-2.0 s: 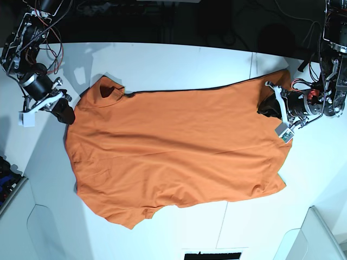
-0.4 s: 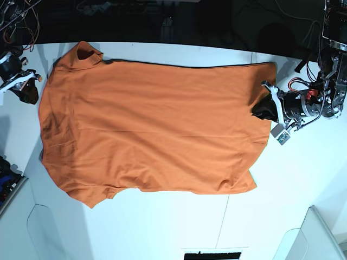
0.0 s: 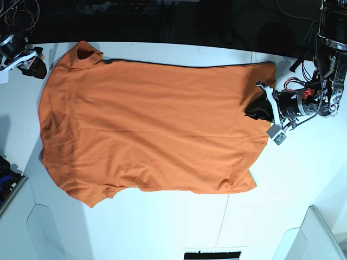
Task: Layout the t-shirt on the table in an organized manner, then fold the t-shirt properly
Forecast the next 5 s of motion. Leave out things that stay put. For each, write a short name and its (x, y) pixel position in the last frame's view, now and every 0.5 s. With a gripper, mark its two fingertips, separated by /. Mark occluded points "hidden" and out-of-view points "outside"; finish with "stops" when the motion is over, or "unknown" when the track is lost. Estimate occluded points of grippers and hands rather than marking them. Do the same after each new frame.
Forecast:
orange t-shirt: (151, 128) (151, 128) (151, 128) (151, 128) (152, 128) (146, 122) (141, 131) (139, 138) (137, 127) (136, 125) (136, 124)
robot's left gripper: (247, 116)/(243, 113) (255, 118)/(252, 115) (290, 92)/(280, 87) (278, 74)/(268, 70) (270, 71)/(261, 67) (270, 75)/(268, 74) (269, 93)/(268, 92) (256, 100)/(255, 99) (257, 87)/(256, 86) (256, 82)/(255, 81) (256, 82)/(255, 81)
robot's right gripper: (39, 82)/(30, 79) (52, 79)/(42, 76) (50, 78)/(41, 76) (57, 78)/(48, 76) (77, 76)/(72, 76) (56, 76)/(56, 76) (47, 96)/(46, 96) (44, 116)/(44, 116) (52, 82)/(47, 81) (37, 66)/(29, 64) (46, 60)/(38, 59)

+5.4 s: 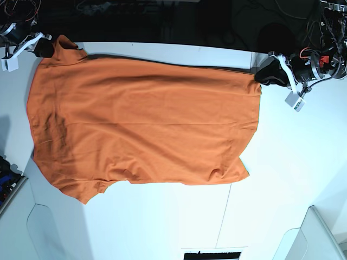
orange t-shirt: (136, 122) (136, 122) (135, 124) (137, 136) (139, 141) (139, 141) (139, 141) stops
robot's left gripper: (256, 82)/(255, 81) (256, 81)/(254, 80) (254, 91)/(252, 90) (264, 112)/(262, 111) (266, 117)/(264, 116) (263, 119)/(256, 115) (277, 124)/(269, 121) (283, 110)/(276, 109) (281, 113)/(270, 111) (267, 113)/(252, 110) (260, 119)/(244, 116)
robot's right gripper: (47, 59)/(43, 58) (45, 59)/(45, 59) (42, 70)/(42, 70) (35, 102)/(35, 102) (36, 125)/(36, 125) (43, 129)/(43, 129) (25, 134)/(17, 129) (28, 107)/(19, 99) (41, 114)/(32, 106) (46, 117)/(37, 109) (47, 116)/(37, 109)

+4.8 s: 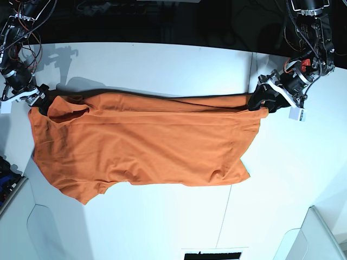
orange t-shirt: (139, 140) (139, 136) (139, 132) (139, 125) (139, 118) (139, 115) stops
robot's left gripper: (263, 115)/(248, 112) (244, 112)/(242, 112) (257, 107)/(255, 107) (257, 95)/(255, 94) (255, 92)/(254, 92) (256, 92)/(251, 89) (268, 97)/(260, 93) (277, 109)/(269, 105) (287, 131)/(275, 125) (287, 149)/(272, 141) (261, 165)/(247, 162)
robot's right gripper: (47, 116)/(37, 109) (44, 110)/(43, 110) (40, 93)/(40, 93) (42, 85)/(42, 85) (42, 76)/(42, 76) (42, 72)/(41, 72) (37, 78)/(30, 76) (15, 109)/(7, 106) (17, 149)/(10, 145) (29, 168)/(21, 163) (35, 156)/(28, 151)

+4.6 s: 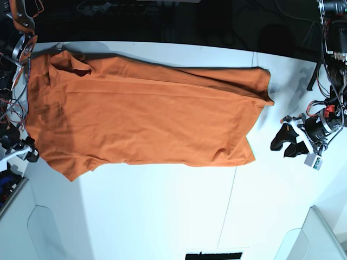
orange t-shirt: (139, 114) (140, 114) (141, 114) (142, 114) (141, 112) (143, 103) (140, 97) (137, 90) (137, 90) (137, 90) (140, 93)
robot's left gripper: (283, 156)/(269, 149) (256, 165)/(242, 162) (250, 165)/(239, 162) (247, 163)/(246, 163) (252, 166)/(251, 166) (266, 149)/(265, 149) (253, 129)/(252, 128) (256, 124)/(247, 114) (170, 94)/(162, 78) (116, 78)/(108, 62) (107, 78)/(97, 65)
robot's right gripper: (33, 164)/(25, 159) (35, 156)/(28, 151) (46, 158)/(38, 154) (47, 157)/(46, 157) (39, 154)/(38, 154) (30, 139)/(29, 139) (15, 121)/(14, 121) (20, 108)/(20, 108) stops

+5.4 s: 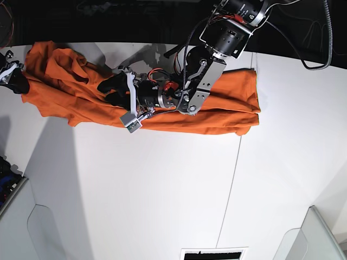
orange t-shirt: (142, 97) (145, 100) (147, 103) (147, 103) (147, 104) (145, 104) (144, 105) (144, 104) (145, 105) (146, 108) (153, 115)
robot's left gripper: (112, 99)/(103, 87) (114, 102)/(105, 89) (109, 108)/(100, 93) (106, 110)/(97, 94) (106, 107)/(98, 91) (111, 112)/(102, 97) (121, 125)/(110, 112) (108, 101)/(98, 89) (76, 85)/(68, 69) (96, 91)/(87, 80) (103, 102)/(93, 90)
robot's right gripper: (24, 97)/(23, 97) (27, 98)/(17, 98) (13, 98)/(13, 98) (23, 79)/(23, 79) (48, 87)/(48, 87) (40, 99)/(40, 99) (34, 131)/(34, 131) (16, 141)/(9, 139) (49, 142)/(41, 140) (42, 138)/(42, 138) (23, 128)/(21, 128)

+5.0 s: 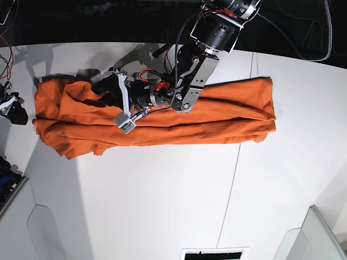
orange t-shirt: (153, 115) (153, 115) (155, 115) (155, 115) (155, 115) (156, 115) (157, 113) (158, 112) (162, 113) (166, 113) (168, 114)
robot's left gripper: (103, 102)/(93, 90) (102, 99)/(92, 88) (103, 99)/(92, 88) (103, 98)/(93, 87) (103, 96)/(93, 85) (103, 96)/(93, 85) (102, 99)/(92, 87) (90, 113)/(80, 100) (205, 168)/(192, 161) (292, 123)/(281, 125) (285, 117)/(274, 123)
robot's right gripper: (23, 128)/(21, 128) (41, 149)/(31, 146) (56, 148)/(55, 148) (54, 162)/(42, 162) (64, 151)/(57, 150) (62, 150)/(61, 150) (54, 114)/(53, 114) (37, 138)/(27, 138) (71, 119)/(71, 119) (76, 122)/(76, 122) (76, 121)/(76, 121)

